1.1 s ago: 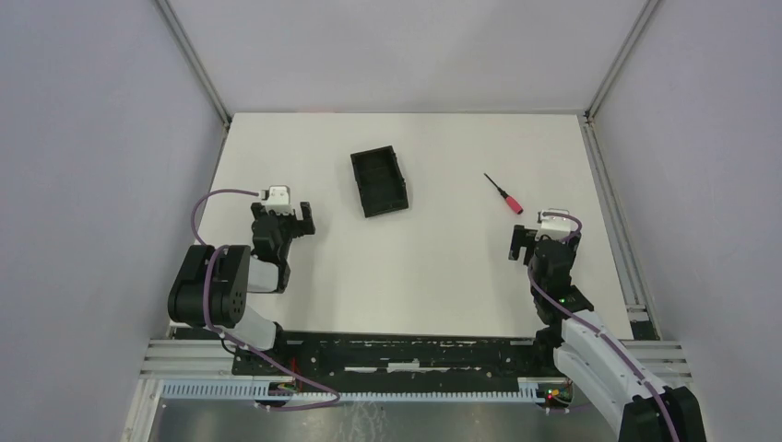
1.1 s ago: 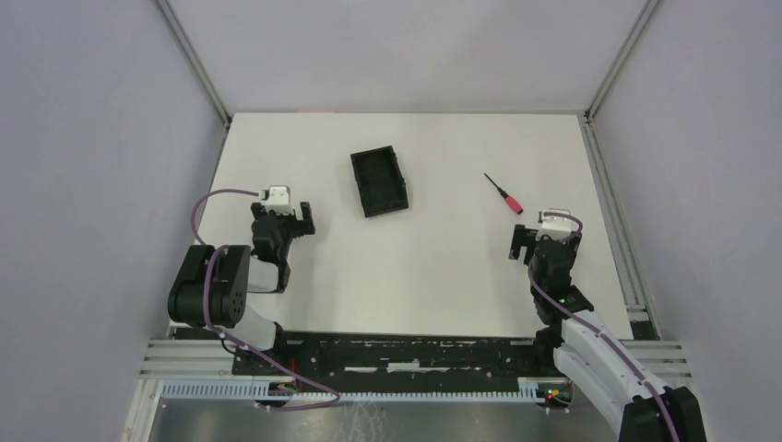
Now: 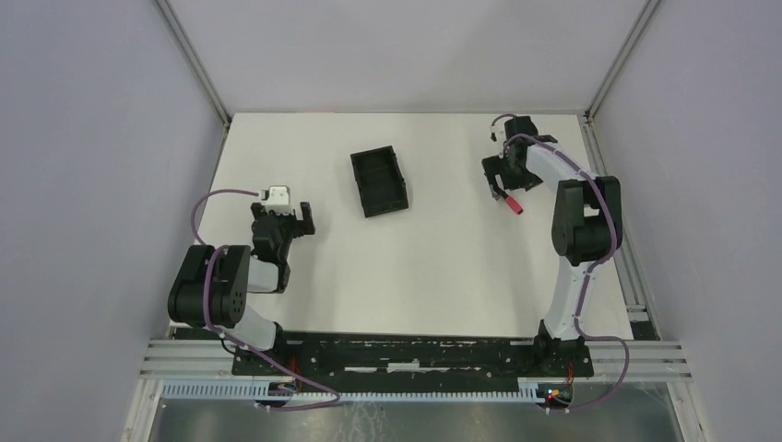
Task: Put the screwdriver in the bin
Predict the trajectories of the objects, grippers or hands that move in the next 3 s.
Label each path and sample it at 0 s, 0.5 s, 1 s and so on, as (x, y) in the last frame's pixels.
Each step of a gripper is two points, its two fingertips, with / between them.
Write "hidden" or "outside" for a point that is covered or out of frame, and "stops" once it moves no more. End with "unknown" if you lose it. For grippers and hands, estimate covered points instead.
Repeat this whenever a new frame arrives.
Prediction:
red-handled screwdriver: (503, 194) (509, 180) (514, 148) (453, 163) (387, 182) (381, 188) (381, 188)
right gripper: (495, 198)/(527, 187) (507, 188)/(515, 185) (511, 156)/(519, 155) (451, 172)/(459, 169) (388, 190)/(395, 185) (382, 193)/(401, 185) (411, 166)/(450, 161)

